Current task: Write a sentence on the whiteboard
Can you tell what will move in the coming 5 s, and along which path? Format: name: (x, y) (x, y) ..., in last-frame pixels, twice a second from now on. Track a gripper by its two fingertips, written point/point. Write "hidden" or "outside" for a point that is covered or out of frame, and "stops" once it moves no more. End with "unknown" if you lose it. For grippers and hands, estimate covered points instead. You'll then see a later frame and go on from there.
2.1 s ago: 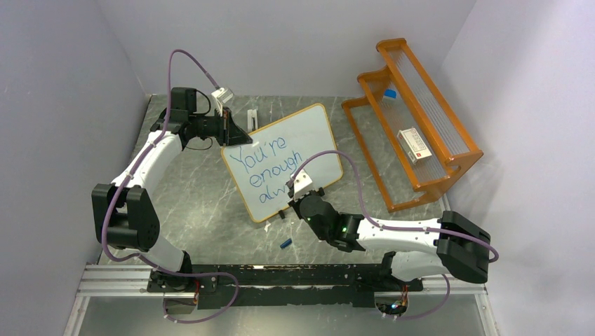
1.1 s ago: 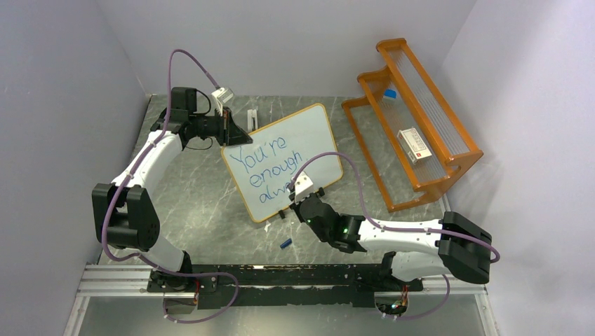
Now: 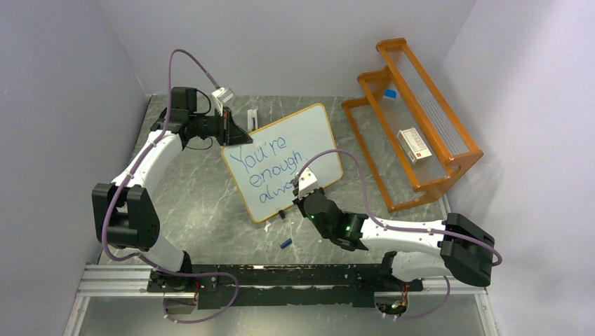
white marker pen: (298, 196) (299, 196) (300, 196) (303, 194) (306, 192) (305, 190) (306, 190) stops
robot's right gripper: (298, 190)/(300, 189) (299, 191)/(300, 190) (300, 193)/(302, 192) (303, 192)/(305, 191) (304, 188)/(306, 187) (302, 185)/(304, 184) (303, 185)/(305, 184) (309, 189)/(310, 188) stops

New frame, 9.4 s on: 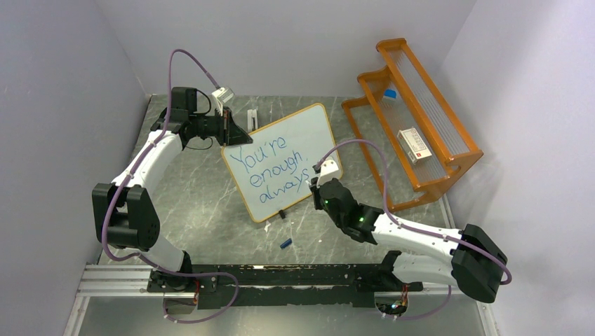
white marker pen: (316, 188) (319, 187) (321, 187) (324, 186) (324, 185) (334, 181) (344, 177) (347, 177) stops
robot's left gripper: (252, 140)/(252, 141) (252, 140)/(252, 141) (252, 140)/(252, 141) (252, 140)/(252, 141) (252, 140)/(252, 141) (249, 137)/(253, 140) (236, 118)/(250, 126) (253, 161)/(268, 174) (270, 224)/(281, 236) (287, 238)/(292, 245) (285, 239)/(289, 245)
robot's right gripper: (312, 187)/(314, 186) (312, 184)/(314, 183) (320, 183)/(322, 183) (319, 183)/(321, 183) (319, 182)/(321, 182) (331, 180)/(333, 179) (341, 174)/(343, 174) (346, 174)/(348, 174) stops

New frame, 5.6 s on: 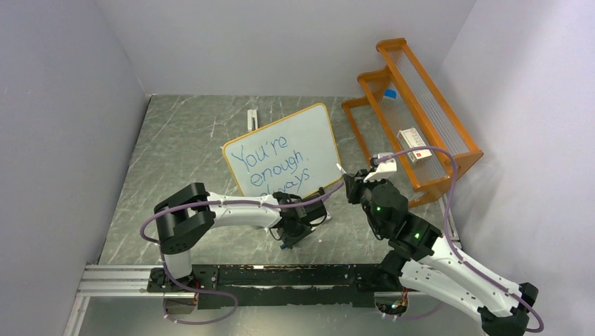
white marker pen: (349, 177) (348, 177) (340, 177) (327, 174) (316, 171) (311, 172) (307, 174) (308, 173) stops
blue marker cap: (285, 244) (282, 244) hidden (280, 168) (282, 159) (283, 156) (284, 155) (286, 154) (287, 155) (291, 156) (294, 153)
robot's left gripper: (288, 242)/(291, 246) (285, 243)/(287, 245) (293, 205)/(295, 206) (278, 167)/(280, 167) (278, 154)/(279, 153) (280, 151)/(281, 150) (280, 150)/(281, 149) (282, 150)/(282, 149) (283, 151)/(284, 150) (287, 152)/(288, 151) (292, 152)/(293, 151)
robot's right gripper: (346, 174)/(349, 173) (347, 174)/(349, 173) (338, 176)/(340, 175) (326, 172)/(328, 171) (317, 171)/(318, 170) (314, 172)/(316, 171) (311, 176)/(312, 174) (312, 175)/(314, 173) (312, 174)/(313, 173) (312, 173)/(313, 172) (311, 169)/(312, 167)

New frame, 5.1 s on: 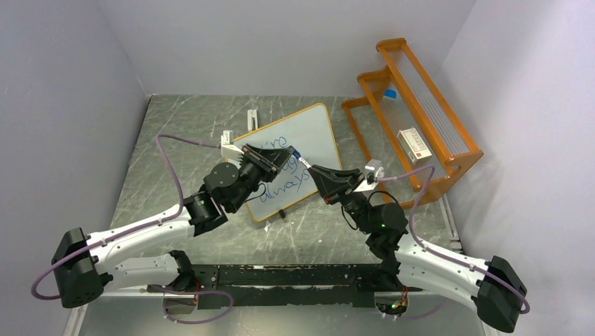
white marker pen: (309, 167) (313, 162) (318, 163) (319, 164) (314, 164) (314, 162) (311, 165) (307, 172) (306, 204) (306, 233) (309, 237)
blue marker cap: (295, 152) (297, 146) (304, 146) (305, 149) (301, 150) (300, 149) (297, 152) (291, 161) (290, 198) (290, 230) (293, 228)
robot's left gripper: (292, 150)/(293, 149) (291, 149)/(297, 146) (298, 138)/(303, 140) (307, 140)/(308, 141) (305, 143)/(305, 144) (305, 142)/(305, 142) (300, 145)/(300, 146) (279, 145)/(290, 150) (224, 133)/(252, 135) (188, 139)/(219, 134) (167, 156)/(198, 152)
robot's right gripper: (310, 166)/(312, 165) (315, 161)/(317, 160) (321, 163)/(322, 161) (320, 164)/(321, 162) (316, 164)/(317, 163) (315, 161)/(317, 160) (313, 164)/(314, 163) (312, 166)/(314, 165) (306, 198)/(308, 197) (304, 233)/(305, 232) (307, 233)/(318, 229)

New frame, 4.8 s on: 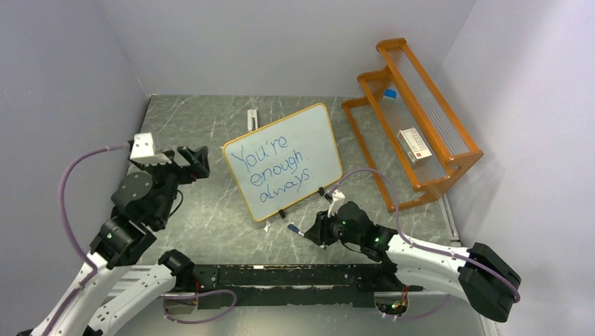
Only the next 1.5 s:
robot's left gripper: (174, 149)/(205, 145) (164, 164)/(195, 161) (149, 169)/(182, 166) (126, 178)/(158, 171)
robot's right gripper: (305, 234)/(311, 231) (311, 205)/(331, 202) (356, 162)/(386, 167) (410, 168)/(438, 179)

